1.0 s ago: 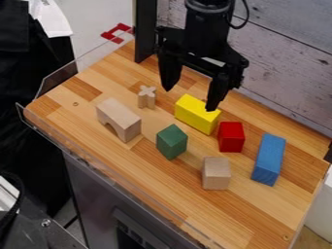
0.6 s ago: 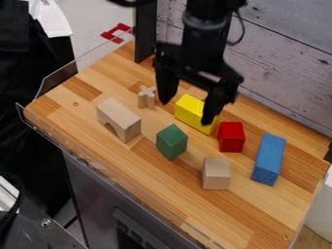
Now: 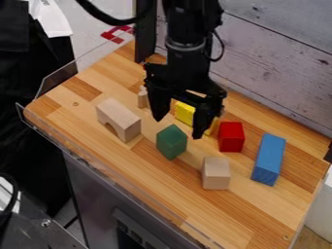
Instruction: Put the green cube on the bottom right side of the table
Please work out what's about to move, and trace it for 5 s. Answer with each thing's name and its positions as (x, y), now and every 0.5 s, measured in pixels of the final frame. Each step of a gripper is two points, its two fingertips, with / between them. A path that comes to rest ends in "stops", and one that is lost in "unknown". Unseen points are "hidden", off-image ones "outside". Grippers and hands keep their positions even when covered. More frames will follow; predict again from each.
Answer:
green cube: (172, 141) (172, 141) (172, 141) (172, 141) (171, 142) (179, 139) (210, 154) (241, 169) (255, 189) (259, 200) (257, 200)
black robot gripper: (158, 121)/(196, 138) (159, 132)/(195, 150) (155, 133)/(190, 151) (151, 135)/(185, 154) (148, 142)/(182, 161) (160, 144)/(185, 156) (188, 157)/(217, 174) (216, 171)/(248, 192) (231, 190)/(262, 212) (238, 202)/(267, 224) (236, 201)/(266, 221)

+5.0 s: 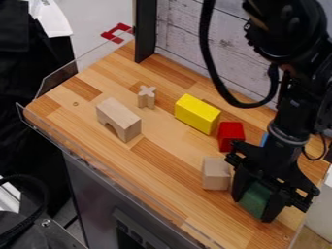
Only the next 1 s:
black robot gripper: (236, 201)/(266, 221) (229, 172)/(277, 197) (238, 111)/(288, 132)

